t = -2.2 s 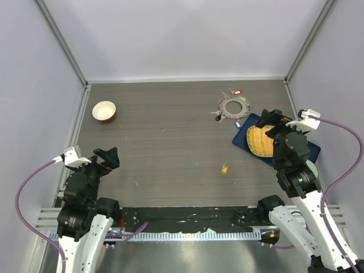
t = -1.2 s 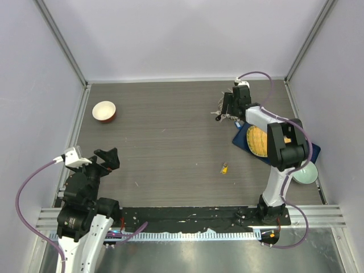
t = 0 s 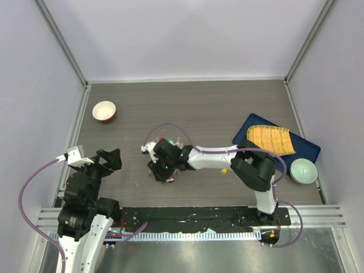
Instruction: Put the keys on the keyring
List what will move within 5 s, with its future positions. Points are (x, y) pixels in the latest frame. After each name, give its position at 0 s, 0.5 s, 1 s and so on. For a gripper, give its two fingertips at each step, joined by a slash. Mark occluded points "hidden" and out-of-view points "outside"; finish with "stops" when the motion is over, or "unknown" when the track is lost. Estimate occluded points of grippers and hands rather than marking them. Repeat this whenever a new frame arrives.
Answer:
metal keyring disc with tagged keys: (168, 159) (155, 179) (155, 179) (156, 178) (158, 175) (175, 172) (182, 172) (182, 175) (182, 176) (182, 176) (180, 173)
robot's left gripper: (99, 155)/(118, 148) (100, 155)/(119, 149) (101, 155)/(120, 149) (101, 155)/(120, 149) (113, 151)/(132, 150) (145, 147)/(156, 157) (167, 150)/(171, 167) (175, 158)/(175, 165) (177, 162)/(177, 166) stops
robot's right gripper: (158, 178)/(162, 173) (178, 181)/(181, 176) (173, 186)/(176, 183) (171, 186)/(173, 185) (176, 172)/(176, 172) (179, 156)/(179, 156) (180, 160)/(180, 160) (180, 162)/(180, 162) (179, 162)/(179, 162) (179, 163)/(179, 162) (185, 156)/(188, 147)

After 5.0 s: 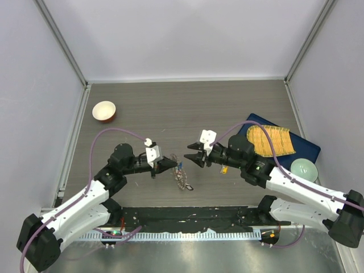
robot's left gripper: (177, 164)/(177, 164) (178, 162)/(178, 162) (180, 164)/(180, 164) (180, 163)/(180, 163) (176, 153)/(179, 164) (180, 160)/(181, 166) (183, 165)/(183, 166) stops
robot's right gripper: (185, 155)/(187, 147) (184, 163)/(185, 158) (183, 163)/(183, 160) (182, 162)/(182, 161) (183, 162)/(184, 161) (184, 164)/(184, 163) stops

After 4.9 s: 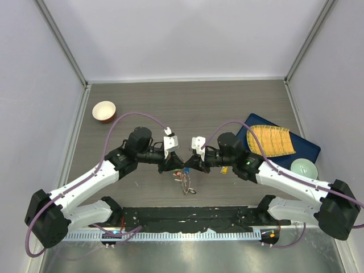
metal keyring disc with tagged keys: (184, 176) (184, 176) (184, 176) (182, 176) (178, 175) (179, 174) (179, 177) (179, 181) stops
robot's left gripper: (184, 166)/(184, 167) (182, 167)/(182, 169) (182, 166)/(183, 167) (179, 165)/(179, 165) (176, 166)/(176, 166) (177, 166)/(177, 166) (178, 167)/(178, 167) (176, 174)/(176, 174) (171, 170)/(171, 170) (172, 170)/(172, 170) (176, 170)/(176, 170)
robot's right gripper: (184, 165)/(184, 165) (184, 165)/(184, 165) (184, 165)/(184, 165) (185, 161)/(187, 152) (184, 161)/(187, 151) (182, 167)/(185, 156) (182, 166)/(185, 155) (178, 160)/(181, 151) (180, 159)/(184, 148) (179, 171)/(180, 162) (177, 173)/(177, 168)

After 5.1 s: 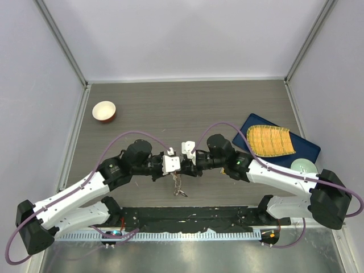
metal keyring disc with tagged keys: (177, 180) (178, 180) (177, 179) (174, 176) (171, 174) (171, 174) (175, 177) (181, 179) stops
robot's left gripper: (176, 170)/(176, 170) (175, 168)/(175, 171) (174, 162)/(176, 168) (177, 163)/(179, 168) (168, 154)/(174, 165) (135, 145)/(147, 154) (135, 147)/(148, 157) (133, 147)/(146, 156) (130, 146)/(145, 155) (129, 146)/(144, 155) (123, 146)/(140, 154)
robot's right gripper: (176, 172)/(176, 169) (178, 170)/(178, 170) (179, 168)/(179, 167) (180, 167)/(180, 166) (177, 165)/(177, 165) (164, 157)/(164, 157) (171, 163)/(171, 163) (170, 165)/(170, 165) (165, 159)/(172, 151) (166, 154)/(176, 147) (166, 159)/(170, 155)

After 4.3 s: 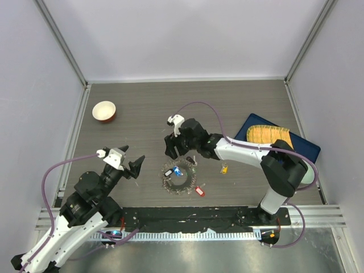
metal keyring disc with tagged keys: (180, 177) (180, 177) (180, 177) (180, 175) (176, 165) (171, 153) (174, 158) (178, 158) (178, 155) (179, 158) (184, 151)
robot's left gripper: (129, 146)/(144, 155) (124, 146)/(141, 154) (123, 146)/(140, 154) (123, 146)/(140, 154) (136, 145)/(151, 157) (154, 137)/(166, 153) (164, 137)/(175, 155) (173, 148)/(179, 161) (175, 163)/(177, 174) (167, 147)/(174, 156) (175, 149)/(180, 160)
robot's right gripper: (166, 153)/(176, 145) (164, 157)/(171, 152) (167, 162)/(170, 159) (169, 161)/(169, 160) (172, 147)/(172, 147) (173, 141)/(173, 141) (176, 143)/(176, 143) (175, 145)/(175, 145) (180, 135)/(180, 135) (181, 140)/(181, 140) (183, 140)/(183, 140)

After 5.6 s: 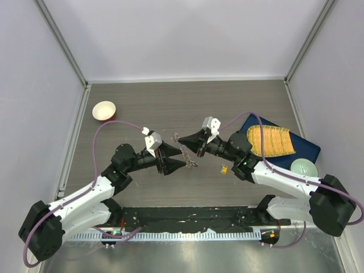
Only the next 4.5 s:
metal keyring disc with tagged keys: (184, 151) (178, 155) (172, 159) (175, 159) (180, 161) (178, 161) (177, 162) (179, 163) (172, 166) (169, 174)
robot's left gripper: (182, 152)/(186, 163) (181, 151)/(186, 163) (164, 141)/(171, 150) (174, 146)/(178, 155) (174, 147)/(177, 157) (175, 149)/(176, 154) (176, 149)/(177, 152) (177, 151)/(177, 151) (169, 156)/(169, 156) (165, 165)/(165, 165)
robot's right gripper: (179, 139)/(179, 139) (177, 141)/(177, 141) (178, 143)/(178, 143) (179, 144)/(179, 144) (178, 147)/(178, 147) (178, 149)/(178, 149) (178, 149)/(178, 149) (178, 150)/(179, 148) (186, 143)/(197, 130) (208, 149)/(226, 147)

